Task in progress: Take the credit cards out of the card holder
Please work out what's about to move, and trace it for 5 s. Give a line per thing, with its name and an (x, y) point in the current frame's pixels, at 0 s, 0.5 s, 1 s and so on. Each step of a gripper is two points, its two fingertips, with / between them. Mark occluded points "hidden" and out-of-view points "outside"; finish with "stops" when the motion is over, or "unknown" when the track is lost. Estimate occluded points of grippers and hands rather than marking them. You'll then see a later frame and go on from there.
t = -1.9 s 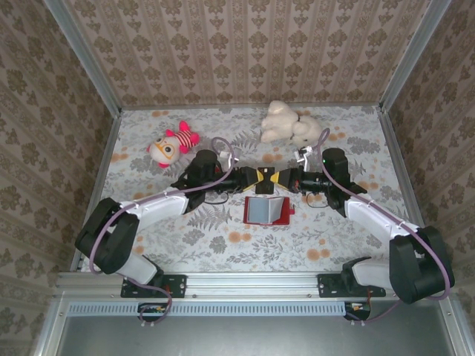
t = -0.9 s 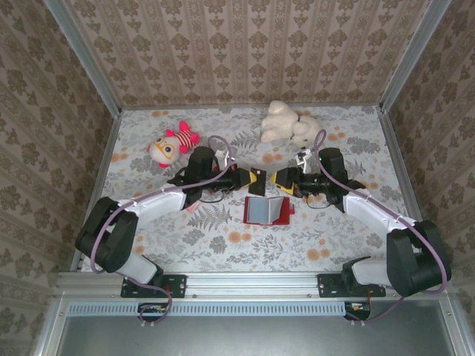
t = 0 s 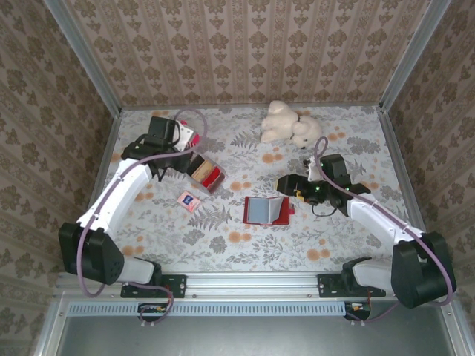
robot's left gripper: (185, 157)/(185, 157) (191, 154)/(191, 154) (192, 157)/(193, 157) (197, 160)/(197, 161) (193, 162)/(200, 164) (187, 146)/(198, 147) (195, 178)/(208, 175) (221, 192)/(232, 189) (241, 202)/(248, 200) (245, 204)/(250, 202) (249, 205)/(253, 204)
robot's right gripper: (276, 186)/(293, 193) (277, 186)/(294, 194) (278, 186)/(294, 194) (278, 188)/(295, 197) (279, 188)/(295, 197) (276, 191)/(294, 199) (255, 201)/(272, 201) (263, 207)/(276, 208) (263, 213)/(280, 213) (265, 212)/(278, 211) (268, 212)/(279, 211)

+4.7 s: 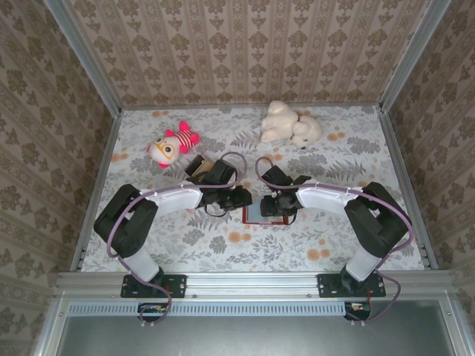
robot's left gripper: (246, 204)/(251, 203) (251, 208)/(255, 206) (253, 208)/(258, 207) (261, 204)/(265, 203) (274, 210)/(283, 208) (260, 196)/(273, 194) (210, 203)/(232, 196) (213, 201)/(234, 196) (223, 205)/(238, 199) (241, 211)/(247, 208) (244, 213)/(251, 210)
robot's right gripper: (266, 212)/(279, 211) (268, 212)/(279, 211) (268, 211)/(278, 211) (275, 197)/(287, 199) (288, 198)/(302, 202) (284, 199)/(298, 202) (254, 207)/(272, 205) (255, 212)/(270, 209) (259, 210)/(268, 209) stops

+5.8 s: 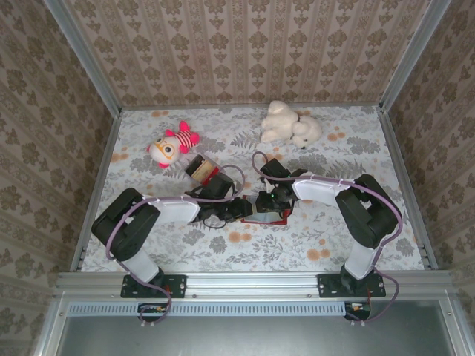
robot's left gripper: (247, 215)/(252, 213) (248, 215)/(253, 214) (250, 215)/(255, 214) (262, 211)/(267, 210) (269, 212)/(278, 209) (264, 205)/(275, 202) (230, 206)/(241, 201) (224, 206)/(235, 200) (234, 211)/(241, 208) (248, 214)/(252, 212) (248, 214)/(254, 211)
robot's right gripper: (260, 210)/(267, 210) (260, 210)/(267, 210) (261, 208)/(269, 208) (270, 193)/(285, 194) (282, 194)/(298, 196) (279, 193)/(295, 195) (263, 206)/(278, 205) (256, 211)/(274, 207) (259, 210)/(271, 208) stops

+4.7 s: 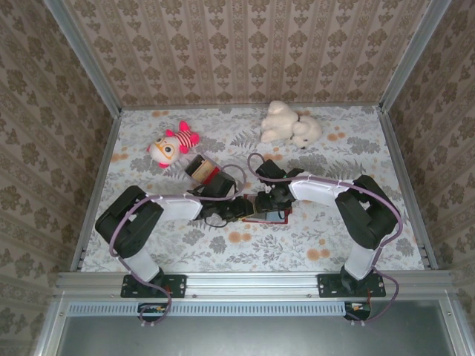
black VIP card: (259, 207) (259, 207) (260, 207) (261, 207) (265, 207) (270, 208) (273, 208) stops
robot's left gripper: (248, 215)/(253, 213) (247, 215)/(253, 212) (249, 216)/(255, 213) (251, 216)/(257, 213) (255, 212)/(259, 210) (265, 212)/(271, 210) (267, 209)/(276, 206) (256, 210)/(263, 209) (263, 211)/(268, 210) stops
robot's right gripper: (262, 209)/(272, 208) (262, 209)/(272, 208) (262, 209)/(271, 208) (262, 207)/(271, 208) (263, 203)/(274, 204) (278, 190)/(293, 193) (282, 190)/(298, 194) (278, 203)/(285, 204) (279, 207)/(283, 208) stops

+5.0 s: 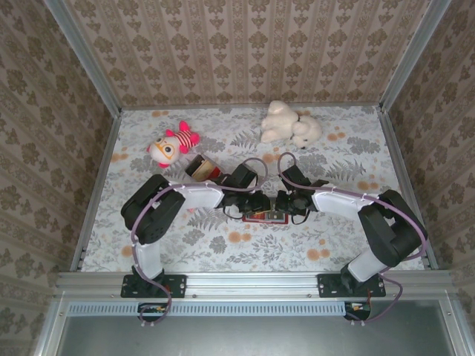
black VIP card: (275, 209) (274, 209) (273, 208) (272, 208) (270, 207) (261, 200) (253, 190) (257, 178) (251, 175) (242, 174) (233, 173)
robot's left gripper: (265, 210)/(269, 209) (265, 209)/(269, 208) (265, 209)/(268, 208) (265, 209)/(266, 208) (263, 207)/(264, 207) (258, 206)/(258, 206) (245, 191)/(245, 191) (250, 179)/(250, 179) (247, 177)/(249, 175) (246, 168)/(246, 167) (235, 172)/(235, 172)
robot's right gripper: (279, 207)/(282, 208) (278, 207)/(281, 208) (277, 207)/(281, 208) (277, 206)/(280, 207) (277, 206)/(280, 207) (279, 206)/(283, 207) (265, 185)/(278, 188) (253, 169)/(258, 172) (255, 165)/(255, 165) (249, 163)/(250, 164) (260, 164)/(269, 174)

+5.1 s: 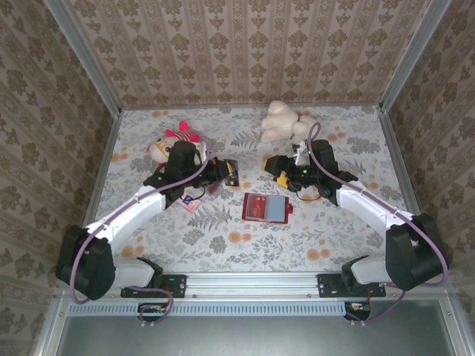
black VIP card: (232, 173) (202, 166) (192, 161) (195, 155) (196, 159) (195, 163) (195, 164) hidden (195, 164) stops
robot's left gripper: (230, 169)/(230, 169) (200, 166)/(200, 166) (189, 160)/(189, 160) (196, 155)/(196, 155) (196, 161)/(197, 161) (193, 154)/(200, 158) (194, 154)/(206, 156) (222, 186)/(231, 186) (244, 205)/(249, 205) stops
robot's right gripper: (262, 168)/(273, 179) (271, 185)/(285, 195) (267, 190)/(282, 200) (265, 188)/(281, 198) (264, 189)/(279, 199) (262, 190)/(277, 199) (259, 197)/(269, 200) (260, 200)/(265, 202) (265, 203)/(268, 204) stops

